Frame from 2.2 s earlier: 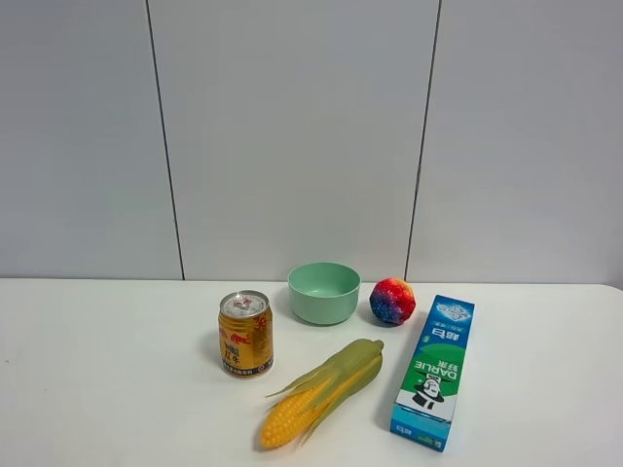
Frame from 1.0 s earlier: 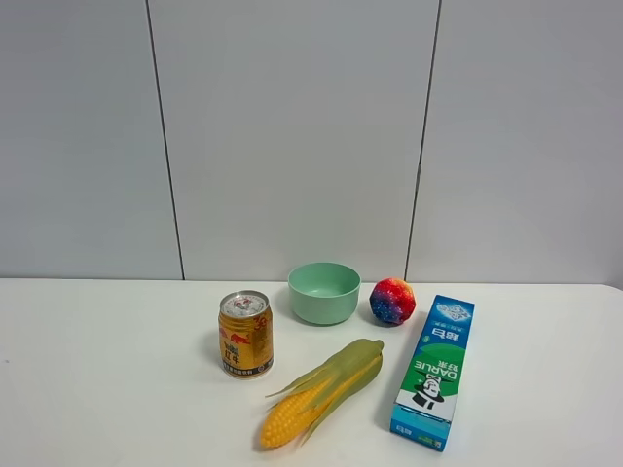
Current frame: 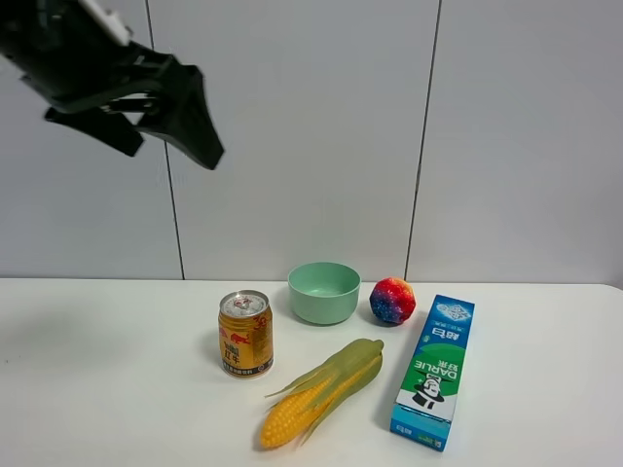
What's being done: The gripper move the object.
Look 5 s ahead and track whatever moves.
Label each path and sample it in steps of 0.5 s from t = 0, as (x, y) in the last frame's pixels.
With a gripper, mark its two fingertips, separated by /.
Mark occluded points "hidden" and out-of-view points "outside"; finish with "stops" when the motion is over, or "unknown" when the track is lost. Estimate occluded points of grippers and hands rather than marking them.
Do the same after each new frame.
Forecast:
multicolored ball: (392, 301) (392, 301) (392, 301) (392, 301) (392, 301) (392, 301) (392, 301) (392, 301) (392, 301) (391, 301) (342, 270)
green bowl: (324, 293) (324, 293) (324, 293) (324, 293) (324, 293) (324, 293) (324, 293) (320, 293) (314, 294) stops
black robot gripper: (132, 155)/(214, 167) (268, 181)/(345, 201) (307, 214)/(379, 232) (343, 246)/(410, 267) (384, 260)/(448, 283) (376, 276)/(433, 302) (364, 286)/(413, 312) (361, 291)/(405, 316) (362, 294)/(403, 319) (373, 298)/(395, 314) (326, 265)/(351, 278)

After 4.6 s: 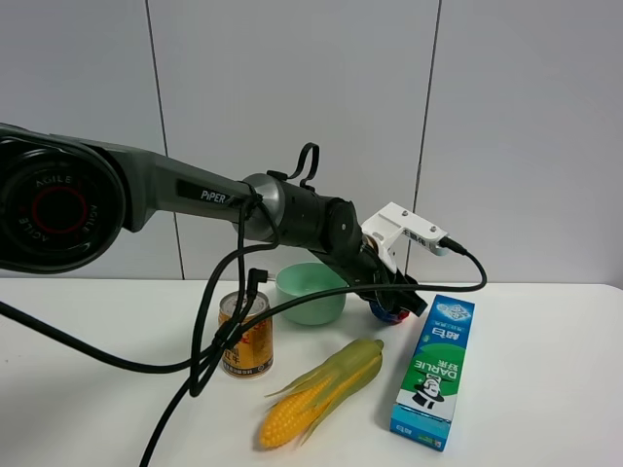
multicolored ball: (390, 301) (335, 266) (280, 231) (235, 228) (202, 268) (213, 281) (219, 291) (220, 296) (222, 298) (224, 304) (225, 309)
black robot gripper: (375, 299)/(393, 312) (319, 261)/(345, 274) (263, 223)/(297, 235) (217, 219)/(255, 230) (185, 260)/(222, 268) (195, 274)/(232, 281) (202, 285)/(239, 290) (202, 289)/(240, 294) (179, 278)/(241, 284) (113, 210)/(180, 220) (47, 143)/(120, 157)

